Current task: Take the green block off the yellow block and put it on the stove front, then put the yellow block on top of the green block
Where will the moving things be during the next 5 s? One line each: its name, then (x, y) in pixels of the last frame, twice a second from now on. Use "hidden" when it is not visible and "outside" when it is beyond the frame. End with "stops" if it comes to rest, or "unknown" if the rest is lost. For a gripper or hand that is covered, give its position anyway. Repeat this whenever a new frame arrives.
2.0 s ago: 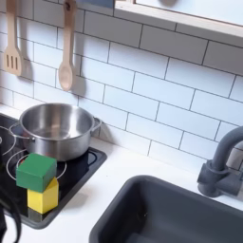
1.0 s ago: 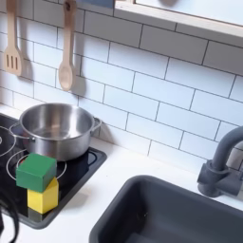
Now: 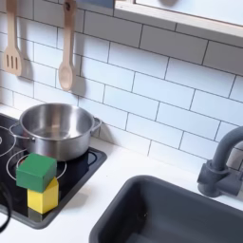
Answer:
gripper: outside outside outside outside outside outside outside (4, 212) (5, 199) (4, 191) (10, 182)

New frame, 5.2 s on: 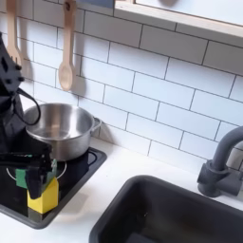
green block: (36, 172) (36, 172) (36, 172) (36, 172) (36, 172) (34, 172) (30, 171) (27, 170) (25, 170) (23, 170) (8, 166)
gripper: (13, 180) (20, 169) (28, 168) (31, 171) (32, 174) (30, 174) (25, 176) (27, 178) (24, 177) (23, 177) (0, 170)

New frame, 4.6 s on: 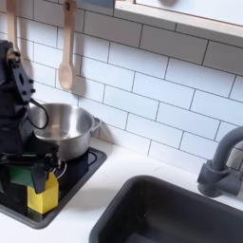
green block: (23, 170) (4, 165) hidden hidden hidden hidden hidden hidden hidden hidden (0, 166)
gripper: (20, 175) outside outside outside outside outside outside outside outside outside outside

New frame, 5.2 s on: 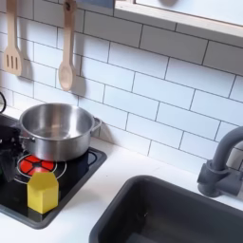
yellow block: (43, 192) (43, 192) (43, 192) (42, 192) (40, 192) (39, 192) (39, 193) (39, 196) (38, 186) (29, 180) (23, 178)
gripper: outside outside (7, 173) (24, 173) (40, 179) (39, 182) (39, 183) (38, 185) (42, 178) (27, 169) (23, 168)

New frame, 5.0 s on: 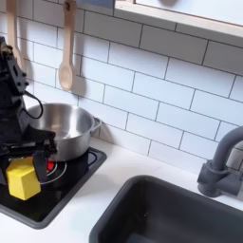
yellow block: (23, 178) (28, 175) (30, 166) (26, 157) (18, 153) (10, 150) (3, 147) (0, 148) (0, 152) hidden hidden
gripper: (23, 168) (29, 166) (33, 156) (29, 146) (8, 142) outside outside outside outside outside outside

